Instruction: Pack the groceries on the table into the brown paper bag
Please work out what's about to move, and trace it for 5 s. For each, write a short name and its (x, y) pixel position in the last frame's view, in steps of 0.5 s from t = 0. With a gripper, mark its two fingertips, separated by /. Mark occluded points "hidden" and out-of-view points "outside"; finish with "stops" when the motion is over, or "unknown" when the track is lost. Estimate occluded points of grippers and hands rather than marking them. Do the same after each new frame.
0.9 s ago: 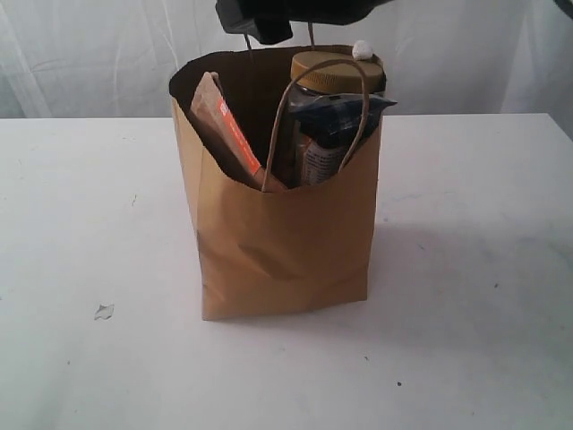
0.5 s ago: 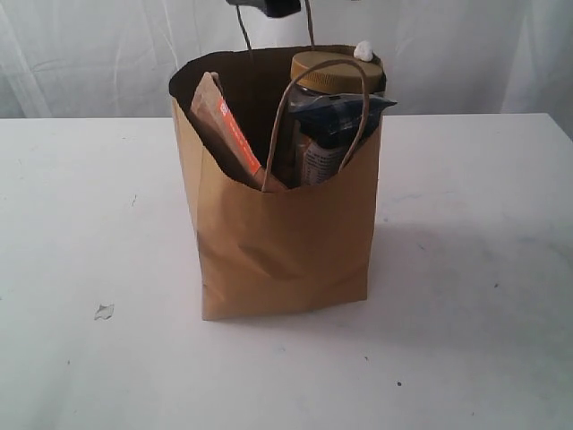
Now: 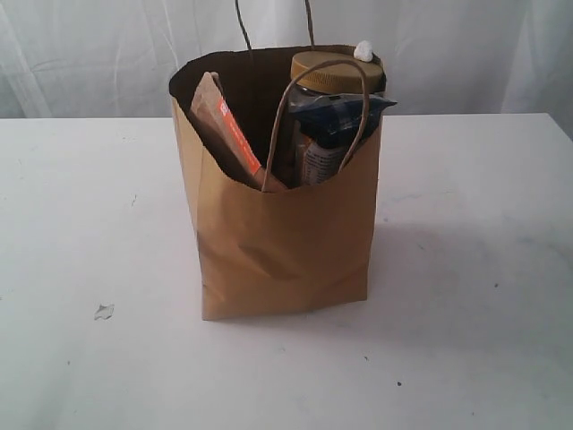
robot's right gripper: outside outside (500, 173)/(500, 173) (526, 295)/(526, 294) outside stops

